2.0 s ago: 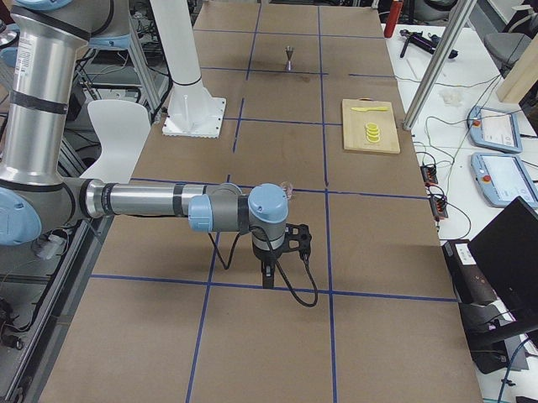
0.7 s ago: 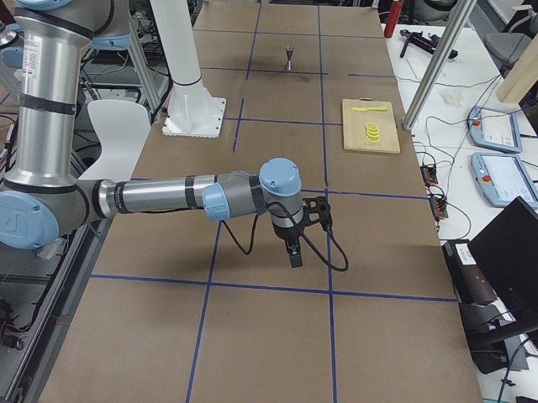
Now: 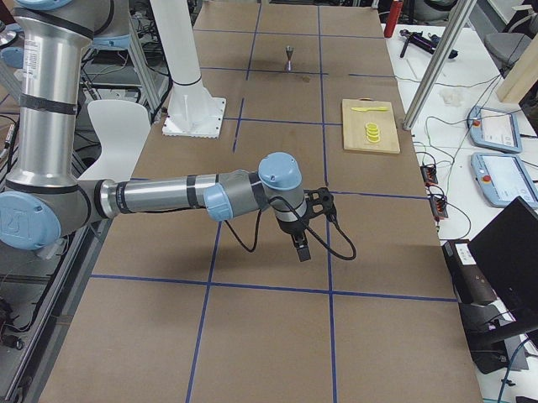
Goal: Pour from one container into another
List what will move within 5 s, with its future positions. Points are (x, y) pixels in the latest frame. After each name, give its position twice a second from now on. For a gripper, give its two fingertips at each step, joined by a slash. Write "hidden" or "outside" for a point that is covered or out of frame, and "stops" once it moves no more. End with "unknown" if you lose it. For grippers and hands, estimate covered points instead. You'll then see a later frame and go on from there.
robot's left gripper: outside/(308, 1) outside/(309, 0) outside (317, 1)/(309, 7) (308, 13)/(301, 18) (305, 23)/(299, 29) (300, 33)/(294, 40) (290, 43)/(285, 50) (288, 50)/(283, 57) (288, 55)/(283, 62) (289, 58)/(284, 65)
robot's right gripper: (296, 230)/(305, 257) (297, 229)/(305, 256) (302, 224)/(310, 251) stops

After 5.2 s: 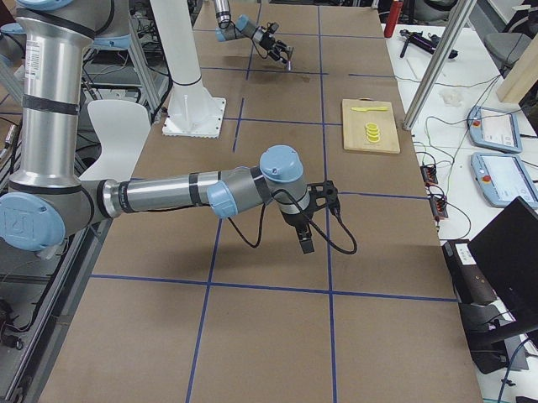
steel jigger: (289, 58) (289, 58) (289, 58) (289, 57) (288, 56) (287, 54) (285, 54) (283, 57) (287, 65) (293, 74) (296, 83)
robot's left gripper: (289, 59)/(284, 66) (289, 61)/(286, 66) (289, 63)/(287, 65) (289, 63)/(288, 65) (289, 61)/(288, 63) (288, 57)/(286, 59) (286, 58)/(283, 59) (283, 62)/(280, 64) (287, 68)/(283, 70) (293, 80)/(290, 81) (296, 94)/(292, 95)

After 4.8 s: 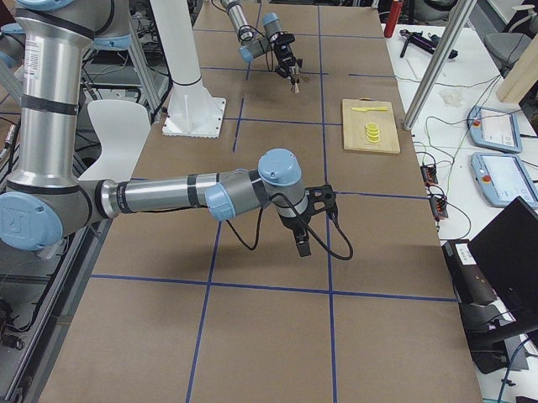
steel jigger: (296, 80) (295, 86) (294, 93) (293, 99) stops
robot's left gripper: (295, 87)/(291, 88) (297, 102)/(293, 103) (295, 106)/(291, 107) (293, 106)/(289, 107) stops
robot's right gripper: (301, 224)/(306, 252) (304, 221)/(308, 248) (308, 190)/(310, 217) (308, 164)/(310, 188) (302, 160)/(302, 181) (291, 168)/(289, 186) (289, 171)/(287, 187) (287, 178)/(285, 194) (286, 182)/(284, 198) stops

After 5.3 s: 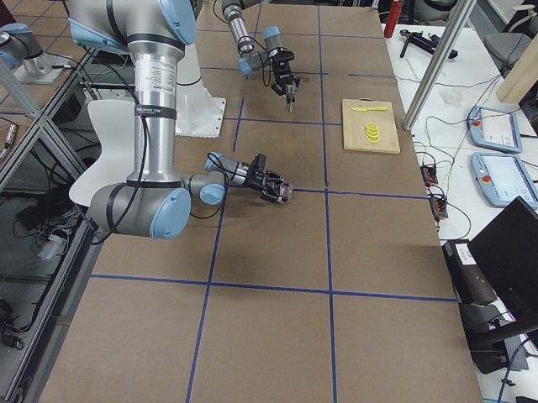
small clear glass cup: (286, 191) (286, 191) (287, 190) (290, 184) (295, 168) (298, 143) (300, 112) (298, 103) (296, 94) (294, 85) (292, 83)
robot's right gripper: (288, 186)/(287, 199) (289, 188)/(288, 199) (290, 190)/(289, 198) (294, 183)/(293, 191) (299, 169)/(299, 177) (301, 140)/(303, 146) (302, 110)/(305, 114) (299, 93)/(303, 96) (298, 91)/(301, 91) (296, 89)/(299, 89) (293, 88)/(296, 86)

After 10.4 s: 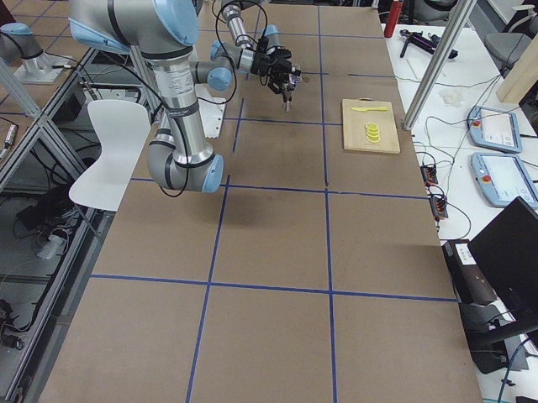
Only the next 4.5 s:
steel jigger: (288, 98) (288, 98) (292, 93) (297, 88) (299, 80) (297, 69) (294, 58) (293, 51) (293, 44) (293, 39)
small clear glass cup: (295, 76) (301, 76) (307, 78) (312, 81) stops
robot's left gripper: (287, 104)/(283, 105) (287, 104)/(283, 105) (290, 103)/(285, 104) (300, 96)/(296, 97) (300, 87)/(296, 88) (296, 79)/(292, 79) (292, 71)/(288, 72) (285, 58)/(282, 58) (291, 48)/(289, 49) (293, 45)/(291, 47)
robot's right gripper: (297, 81)/(300, 74) (302, 81)/(306, 76) (314, 86)/(318, 80) (317, 89)/(321, 83) stops

